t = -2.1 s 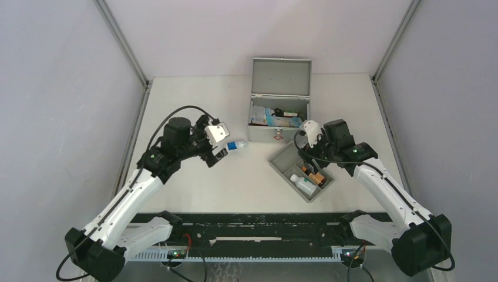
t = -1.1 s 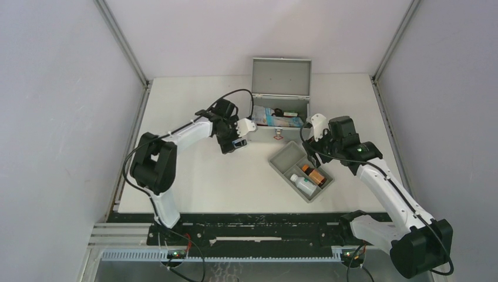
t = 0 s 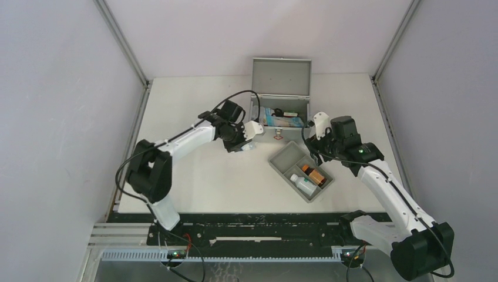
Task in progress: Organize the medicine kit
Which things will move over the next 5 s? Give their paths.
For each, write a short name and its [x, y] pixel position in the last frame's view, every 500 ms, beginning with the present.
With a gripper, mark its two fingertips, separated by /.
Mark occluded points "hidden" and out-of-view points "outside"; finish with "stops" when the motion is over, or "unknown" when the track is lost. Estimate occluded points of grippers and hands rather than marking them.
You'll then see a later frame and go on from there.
small white bottle with blue label: [244, 146] [276, 151] [289, 153] [289, 154] [289, 160] [288, 161] [286, 162] [273, 165] [260, 167] [259, 167] [257, 161]
grey compartment tray: [301, 171] [301, 171] [301, 171] [301, 171] [301, 171] [301, 172] [298, 174] [285, 176] [271, 177] [271, 177] [269, 172]
brown bottle with orange cap: [314, 175] [314, 175] [314, 175] [314, 175] [314, 175] [313, 175] [313, 177] [299, 179] [285, 181] stops
white bottle with green label: [303, 185] [303, 185] [303, 185] [303, 185] [303, 185] [303, 185] [300, 186] [287, 189] [274, 192] stops
robot's left gripper: [238, 147]/[239, 150] [272, 154]/[273, 157] [286, 155]/[288, 158] [284, 153]/[289, 158] [278, 146]/[285, 154] [278, 149]/[282, 154] [276, 153]/[277, 154] [254, 159]/[254, 159] [248, 158]/[252, 162] [253, 160]/[253, 161] [250, 152]/[250, 153]
robot's right gripper: [312, 155]/[326, 145] [331, 142]/[351, 136] [334, 142]/[359, 135] [334, 142]/[359, 135] [333, 142]/[357, 135] [332, 142]/[356, 135] [331, 143]/[354, 135] [329, 144]/[352, 136] stops

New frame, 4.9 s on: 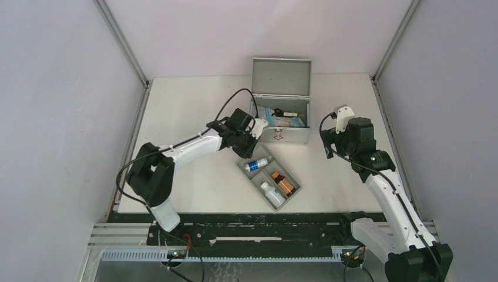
small white bottle with blue label: [257, 164] [255, 136] [258, 113] [261, 104] [263, 105] [264, 107] [265, 107] [265, 110] [266, 112] [265, 114] [263, 116]
grey compartment tray: [269, 177] [271, 144] [275, 115] [277, 103] [279, 103] [280, 106] [280, 106] [281, 108] [281, 110] stops
brown bottle with orange cap: [283, 184] [289, 147] [292, 110] [292, 97] [293, 97] [294, 100] [294, 100] [295, 103] [295, 105] stops
white bottle with green label: [272, 195] [279, 162] [288, 126] [291, 112] [293, 112] [295, 114] [295, 115] [296, 117] [296, 120] stops
robot's left gripper: [250, 155]/[251, 156] [247, 130]/[248, 130] [249, 108]/[250, 108] [251, 105]/[251, 105] [255, 107]/[256, 106] [254, 108]/[255, 107] [254, 108]/[255, 108] [256, 109]/[256, 109] [256, 113]/[256, 113] [254, 111]/[259, 110] [252, 109]/[260, 107]
robot's right gripper: [327, 145]/[349, 137] [327, 145]/[350, 137] [326, 145]/[347, 136] [312, 123]/[329, 119] [308, 109]/[319, 108] [309, 110]/[320, 109] stops

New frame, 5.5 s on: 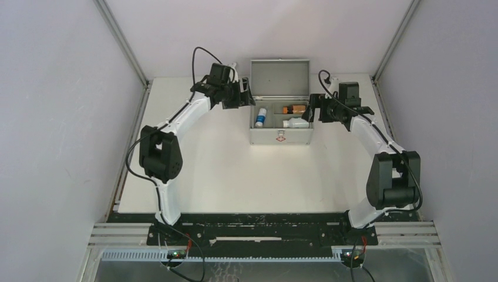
small white bottle with blue label: [261, 118] [261, 118] [255, 135] [254, 141] [254, 142] [258, 147] [259, 148] [259, 149] [261, 149] [264, 152] [267, 154]
grey compartment tray: [281, 115] [281, 115] [276, 132] [275, 139] [276, 139] [280, 144] [281, 145] [281, 145] [282, 146] [286, 149] [289, 152]
brown bottle with orange cap: [295, 110] [295, 110] [291, 124] [290, 133] [291, 133] [296, 136] [296, 137] [296, 137] [298, 138] [301, 142] [304, 146]
white bottle with green label: [296, 123] [296, 123] [291, 139] [291, 148] [292, 147] [297, 151] [297, 152] [297, 152] [299, 153] [302, 157] [306, 160]
silver first-aid case: [281, 102] [281, 102] [276, 119] [275, 125] [276, 125] [281, 129] [281, 130] [281, 130] [282, 130] [287, 139] [291, 149]
robot's left gripper: [240, 106]/[255, 104] [252, 116]/[263, 113] [245, 140]/[255, 139] [232, 113]/[246, 115] [246, 97]/[256, 97] [249, 95]/[255, 99] [242, 107]/[247, 126] [236, 100]/[250, 103] [252, 98]/[260, 98] [255, 100]/[260, 105] [260, 127]/[261, 147]
robot's right gripper: [304, 116]/[321, 116] [297, 123]/[312, 122] [295, 146]/[308, 140] [303, 144]/[318, 138] [305, 142]/[320, 136] [307, 141]/[323, 134] [313, 142]/[330, 128] [311, 145]/[326, 133] [311, 146]/[326, 134] [311, 146]/[327, 134] [316, 154]/[333, 139]

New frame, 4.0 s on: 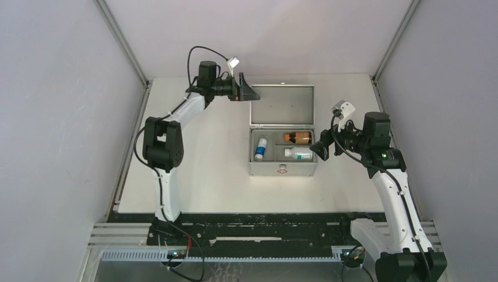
brown bottle with orange cap: [298, 138] [301, 143] [304, 146] hidden hidden hidden hidden hidden hidden hidden hidden
silver first-aid case: [282, 130] [287, 140] [291, 149] [290, 153] [285, 150] [280, 145] [279, 144] stops
robot's left gripper: [252, 98]/[260, 98] [255, 100]/[260, 106] [261, 130]/[261, 150] [261, 130]/[268, 151] [260, 126]/[270, 141] [253, 127]/[266, 141] stops
robot's right gripper: [311, 146]/[327, 134] [311, 146]/[327, 134] [317, 155]/[334, 140] [319, 183]/[330, 166] [311, 161]/[321, 147] [308, 151]/[322, 137] [285, 167]/[294, 158] [280, 167]/[288, 158] [284, 166]/[288, 159] [282, 165]/[286, 158] [280, 163]/[285, 157]

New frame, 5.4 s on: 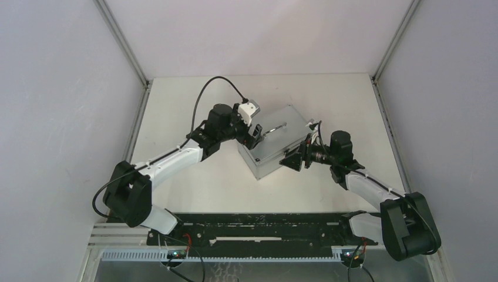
robot's right gripper: [279, 161]/[285, 155] [278, 157]/[284, 152] [276, 152]/[283, 146] [282, 157]/[294, 149] [274, 158]/[285, 150] [276, 157]/[283, 150] [276, 156]/[282, 150] [275, 156]/[281, 151] [273, 156]/[278, 151] [271, 155]/[277, 149] [270, 153]/[279, 146]

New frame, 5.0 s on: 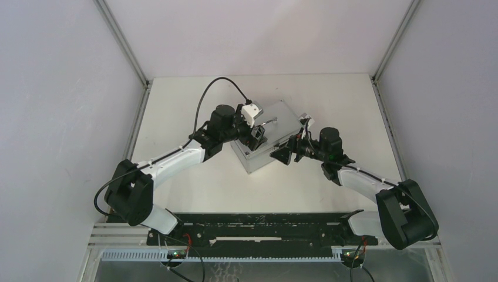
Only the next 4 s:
robot's left gripper: [254, 124]/[267, 139] [254, 124]/[267, 139] [254, 124]/[267, 139] [255, 125]/[267, 140] [254, 125]/[266, 140] [254, 125]/[266, 140] [241, 124]/[255, 140] [173, 113]/[198, 117] [161, 119]/[187, 121]
robot's right gripper: [270, 153]/[279, 146] [269, 149]/[278, 142] [272, 152]/[281, 141] [277, 154]/[281, 129] [275, 152]/[278, 129] [274, 148]/[278, 129] [281, 150]/[289, 127] [327, 117]/[353, 109] [334, 118]/[362, 114]

